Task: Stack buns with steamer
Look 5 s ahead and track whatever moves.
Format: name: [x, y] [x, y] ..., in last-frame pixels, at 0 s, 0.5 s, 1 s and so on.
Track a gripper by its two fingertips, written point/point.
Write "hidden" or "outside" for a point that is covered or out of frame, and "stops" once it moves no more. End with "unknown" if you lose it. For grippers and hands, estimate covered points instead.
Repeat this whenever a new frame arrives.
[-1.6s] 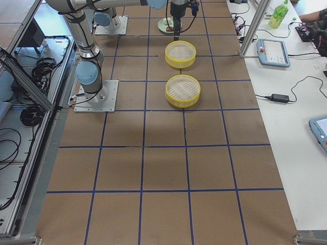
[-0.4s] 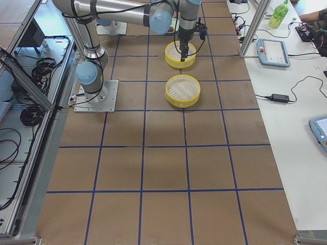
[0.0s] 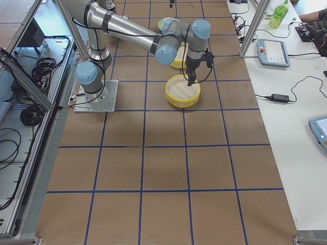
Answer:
yellow steamer tray: [183, 91] [183, 91] [183, 91] [183, 91] [184, 90] [184, 89] [185, 82] [186, 68] [187, 54] [186, 49] [184, 48]
white bun: hidden hidden [167, 21] [170, 20] [175, 30] [179, 40] hidden hidden hidden hidden hidden
left gripper: [170, 7]/[172, 7] [167, 16]/[170, 15] [166, 21]/[169, 20] [168, 20]/[171, 19] [173, 29]/[176, 29] [177, 38]/[181, 39] outside outside outside outside outside
right gripper: [190, 86]/[191, 83] [186, 99]/[187, 96] [184, 108]/[184, 105] [184, 107]/[185, 104] [185, 105]/[186, 103] [186, 103]/[187, 101] [186, 95]/[186, 93] [184, 80]/[185, 78] [183, 66]/[183, 64] [181, 59]/[182, 57] [180, 58]/[180, 56]

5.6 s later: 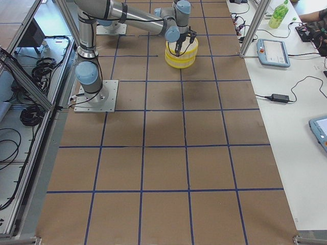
right gripper: [177, 56]/[178, 54] [177, 56]/[178, 54] [177, 57]/[177, 55] [177, 57]/[177, 55] [176, 56]/[176, 54] [173, 50]/[174, 48] [171, 43]/[172, 41] [170, 39]/[171, 37] [171, 39]/[172, 36] stops

